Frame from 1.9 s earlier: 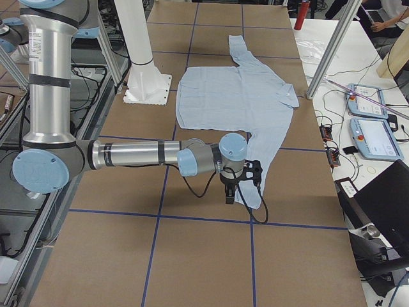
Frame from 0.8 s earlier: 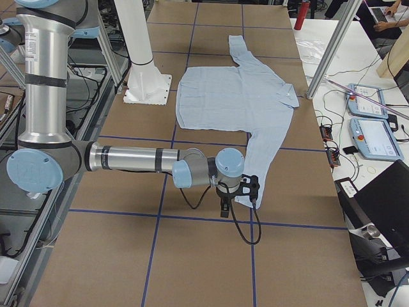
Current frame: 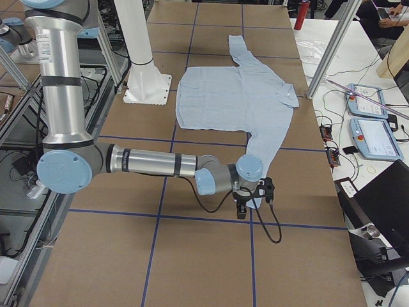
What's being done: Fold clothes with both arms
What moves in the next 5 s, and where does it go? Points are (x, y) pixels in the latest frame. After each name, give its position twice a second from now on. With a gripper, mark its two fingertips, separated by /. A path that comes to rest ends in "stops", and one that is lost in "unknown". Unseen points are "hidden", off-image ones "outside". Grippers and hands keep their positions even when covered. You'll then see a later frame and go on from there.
light blue shirt: (238, 106) (238, 106) (238, 106) (238, 106) (238, 106) (238, 106) (238, 106) (237, 102) (236, 99) stops
robot's right gripper: (250, 193)/(251, 213) (261, 190)/(265, 208) (260, 193)/(262, 210) (261, 194)/(261, 210) (260, 198)/(259, 213) (259, 205)/(259, 206) (263, 180)/(263, 181) (256, 134)/(256, 134) (260, 97)/(260, 97) (259, 78)/(259, 78) (257, 74)/(257, 75)

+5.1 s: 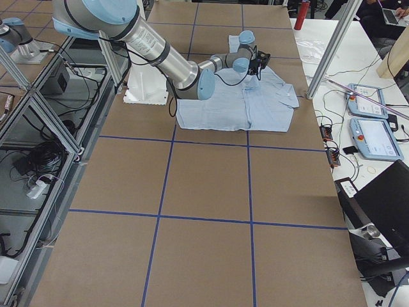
robot's left gripper: outside (235, 0)/(231, 5) (239, 14)/(236, 18) (237, 30)/(235, 34) (232, 32)/(232, 36) (230, 36)/(230, 39) (231, 38)/(231, 38) (236, 46)/(237, 46) (238, 72)/(238, 72) (243, 79)/(244, 79) (243, 74)/(243, 74)
robot's right gripper: (257, 74)/(257, 75) (255, 66)/(250, 74) (253, 61)/(246, 72) (249, 72)/(242, 83) (248, 73)/(241, 85) (248, 73)/(241, 85) (248, 73)/(241, 85) (246, 79)/(239, 91) (246, 89)/(239, 102) (245, 95)/(238, 108) (244, 97)/(238, 110)

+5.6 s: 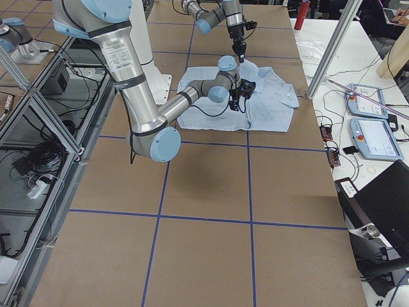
robot's left gripper: (242, 61)/(243, 61) (247, 50)/(247, 50) (244, 60)/(244, 59) (232, 78)/(233, 78) (232, 92)/(233, 92) (227, 86)/(234, 85) (221, 62)/(224, 62) (222, 53)/(224, 54) (222, 50)/(224, 50) stops
robot's right gripper: (244, 97)/(238, 110) (245, 96)/(238, 109) (245, 97)/(238, 110) (242, 105)/(235, 119) (238, 115)/(232, 129) (236, 116)/(230, 130) (215, 114)/(208, 126) (195, 114)/(185, 126) (188, 120)/(179, 129) (187, 123)/(181, 129) (184, 126)/(184, 126)

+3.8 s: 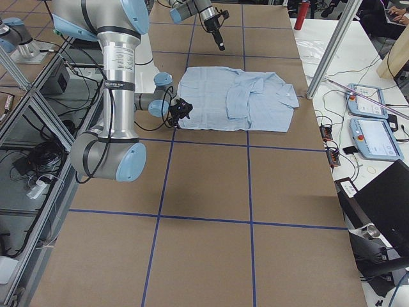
robot's left gripper: (222, 51)/(224, 51) (222, 50)/(224, 50) (223, 49)/(224, 49) (219, 53)/(222, 54) (203, 60)/(206, 64) (193, 64)/(195, 68) (187, 68)/(189, 71) (187, 68)/(189, 71) (187, 68)/(189, 71) (189, 69)/(189, 69) (188, 63)/(188, 63)
robot's right gripper: (189, 118)/(179, 128) (188, 122)/(179, 130) (185, 126)/(183, 128) (184, 124)/(184, 124) (184, 120)/(184, 120) (184, 120)/(184, 120) (184, 120)/(184, 120) (185, 120)/(185, 120) (185, 121)/(185, 121) (185, 121)/(184, 121) (181, 119)/(181, 119)

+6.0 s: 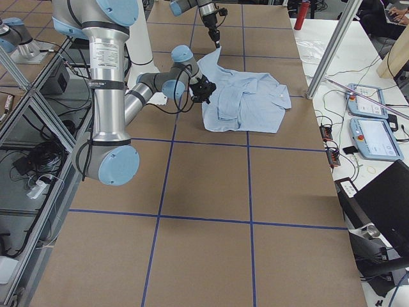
light blue shirt: (240, 99) (247, 101) (252, 101) (254, 101) (255, 100) (255, 101) (255, 101) (255, 101) (255, 101) (255, 101) (248, 103)
robot's left gripper: (216, 48)/(216, 48) (243, 49)/(243, 49) (259, 58)/(259, 58) (267, 66)/(267, 66) (269, 69)/(269, 69) (266, 67)/(269, 69) (264, 63)/(268, 66) stops
robot's right gripper: (207, 103)/(206, 103) (238, 108)/(237, 108) (261, 116)/(261, 116) (273, 127)/(273, 127) (274, 131)/(274, 131) (278, 122)/(272, 128) (251, 121)/(241, 132) (238, 123)/(226, 132) (234, 125)/(226, 131) (230, 126)/(230, 126) (216, 123)/(216, 123)

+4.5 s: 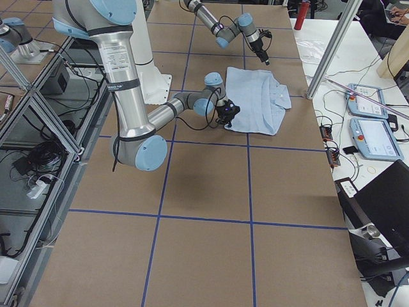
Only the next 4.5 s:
light blue shirt: (255, 101) (248, 103) (215, 109) (206, 110) (203, 111) (201, 111) (201, 111) (201, 111) (212, 106) (224, 100)
robot's left gripper: (263, 62)/(268, 65) (263, 61)/(267, 64) (256, 61)/(260, 63) (236, 62)/(240, 63) (216, 70)/(221, 70) (211, 75)/(215, 76) (208, 78)/(212, 79) (210, 79)/(212, 80) (220, 76)/(220, 76) (252, 73)/(252, 73)
robot's right gripper: (230, 126)/(230, 126) (215, 122)/(215, 122) (173, 109)/(173, 109) (151, 101)/(146, 104) (176, 93)/(163, 99) (203, 91)/(189, 98) (207, 93)/(193, 100) stops

